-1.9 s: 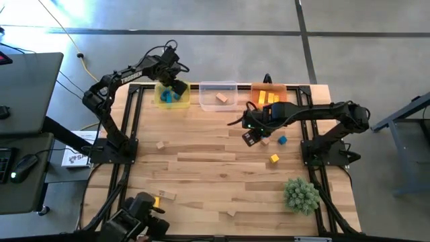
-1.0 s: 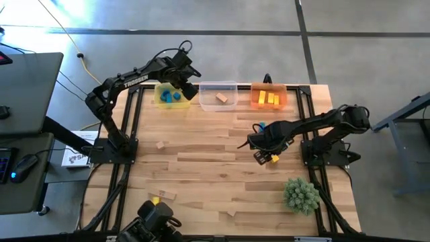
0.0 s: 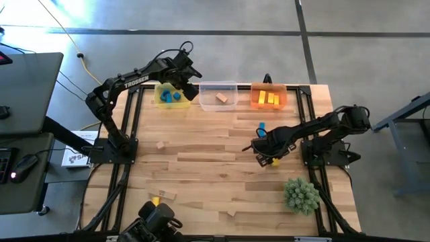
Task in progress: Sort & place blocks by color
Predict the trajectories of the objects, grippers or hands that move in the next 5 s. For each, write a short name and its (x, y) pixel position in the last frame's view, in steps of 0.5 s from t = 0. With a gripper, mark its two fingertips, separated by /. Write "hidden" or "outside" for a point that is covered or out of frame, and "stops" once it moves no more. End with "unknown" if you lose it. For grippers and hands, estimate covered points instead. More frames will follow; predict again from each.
yellow cube: (275, 161) (275, 162) (271, 163) hidden hidden hidden hidden hidden (266, 99) stops
robot's left gripper: (187, 87)/(192, 91) (187, 86)/(192, 91) (187, 86)/(192, 91) (188, 87)/(193, 92) (189, 88)/(194, 93) (189, 89)/(194, 92) (189, 89)/(195, 92) (189, 89)/(194, 92) (187, 89)/(193, 92) (183, 104)/(188, 107) (177, 115)/(181, 120)
robot's right gripper: (270, 161)/(278, 157) (271, 163)/(278, 161) (268, 163)/(272, 162) (251, 142)/(255, 141) (253, 103)/(256, 101) (263, 93)/(266, 91) (267, 98)/(270, 96) (266, 98)/(272, 95) (266, 94)/(272, 90) (264, 91)/(269, 87) (266, 95)/(271, 92)

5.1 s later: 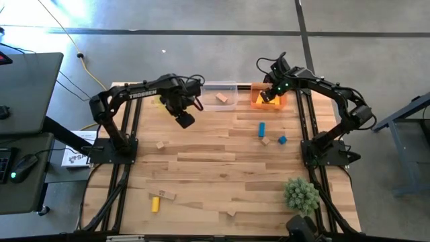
plain wooden cube: (160, 145) (160, 145) (160, 145) hidden hidden hidden hidden (202, 138) (205, 128) (207, 119) (209, 112)
robot's left gripper: (176, 117)/(181, 122) (166, 130)/(171, 136) (160, 140)/(164, 145) (158, 142)/(163, 147) (159, 143)/(163, 148) (159, 144)/(162, 148) (177, 146)/(179, 149) (200, 135)/(201, 136) (206, 115)/(207, 114) (207, 107)/(207, 107) (208, 111)/(208, 111)
robot's right gripper: (266, 97)/(272, 94) (257, 108)/(263, 105) (250, 119)/(256, 115) (248, 123)/(253, 119) (248, 124)/(253, 119) (248, 124)/(253, 119) (241, 128)/(245, 124) (228, 128)/(229, 122) (218, 116)/(218, 107) (216, 111)/(216, 102) (214, 114)/(214, 105)

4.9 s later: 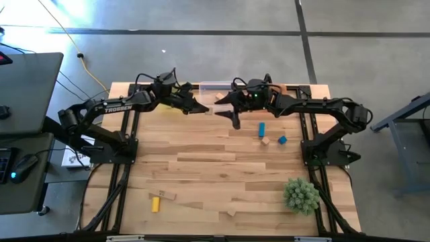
plain wooden cube: (209, 111) (209, 117) (210, 120) (211, 118) (213, 111) (218, 97) (221, 88) (221, 90) hidden hidden hidden
robot's left gripper: (207, 111)/(208, 110) (208, 115)/(208, 115) (209, 121)/(209, 120) (210, 119)/(210, 118) (210, 111)/(211, 110) (207, 96)/(209, 96) (206, 92)/(208, 93) (201, 94)/(205, 95) (194, 105)/(199, 107) (191, 114)/(197, 117) (188, 115)/(193, 118)
robot's right gripper: (215, 113)/(215, 104) (212, 123)/(212, 112) (209, 127)/(210, 115) (209, 123)/(209, 117) (211, 114)/(212, 109) (218, 96)/(220, 92) (221, 90)/(222, 86) (221, 93)/(222, 90) (222, 97)/(224, 94) (223, 98)/(226, 93) (225, 97)/(228, 92)

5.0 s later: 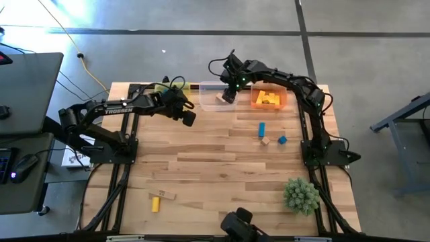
robot's left gripper: (188, 115)/(193, 118) (184, 111)/(189, 115) (179, 107)/(184, 113) (180, 107)/(183, 113) (180, 107)/(183, 113) (180, 107)/(184, 113) (181, 106)/(185, 112) (181, 106)/(185, 112) (181, 106)/(185, 111) (181, 106)/(185, 111) (183, 109)/(187, 114)
robot's right gripper: (225, 97)/(228, 92) (226, 117)/(229, 112) (225, 144)/(229, 138) (232, 152)/(237, 146) (246, 140)/(251, 134) (264, 132)/(270, 127) (264, 125)/(271, 123) (259, 128)/(268, 127) (257, 131)/(267, 130) (259, 134)/(264, 133) (259, 135)/(261, 134)

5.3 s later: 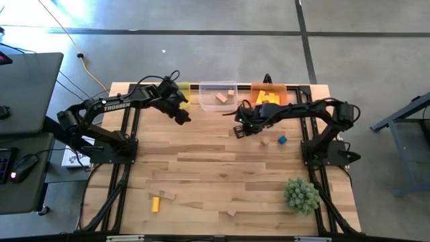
long blue block: hidden hidden hidden (213, 132) (214, 133) (214, 130) (212, 126) hidden hidden hidden (208, 117)
robot's left gripper: (187, 117)/(190, 120) (189, 125)/(192, 126) (198, 126)/(202, 125) (204, 127)/(207, 125) (209, 129)/(212, 127) (210, 128)/(214, 127) (210, 126)/(214, 124) (211, 125)/(213, 124) (212, 123)/(212, 123) (211, 123)/(212, 123) (206, 121)/(207, 121)
robot's right gripper: (246, 133)/(249, 132) (226, 129)/(229, 127) (217, 124)/(218, 121) (217, 135)/(216, 132) (220, 136)/(219, 133) (220, 133)/(219, 130) (218, 128)/(218, 125) (217, 126)/(217, 123) (217, 124)/(217, 120) (216, 125)/(216, 119) (217, 122)/(218, 112)

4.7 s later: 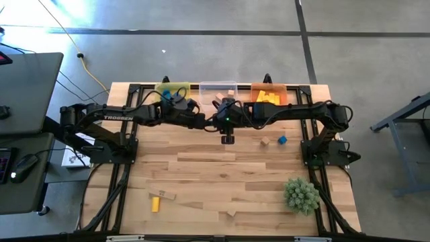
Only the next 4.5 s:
long blue block: hidden (205, 112) (193, 93) hidden hidden hidden (167, 98) hidden hidden hidden
robot's left gripper: (210, 123)/(211, 123) (202, 112)/(203, 113) (188, 91)/(189, 91) (176, 89)/(177, 90) (174, 91)/(177, 92) (174, 91)/(179, 94) (178, 88)/(182, 91) (183, 93)/(186, 95) (184, 95)/(188, 97) (188, 102)/(192, 104)
robot's right gripper: (216, 125)/(217, 118) (218, 117)/(220, 108) (217, 108)/(221, 100) (216, 106)/(222, 100) (225, 118)/(232, 113) (234, 133)/(241, 128) (250, 142)/(256, 135) (268, 147)/(273, 139) (268, 142)/(273, 136) (264, 138)/(271, 132)

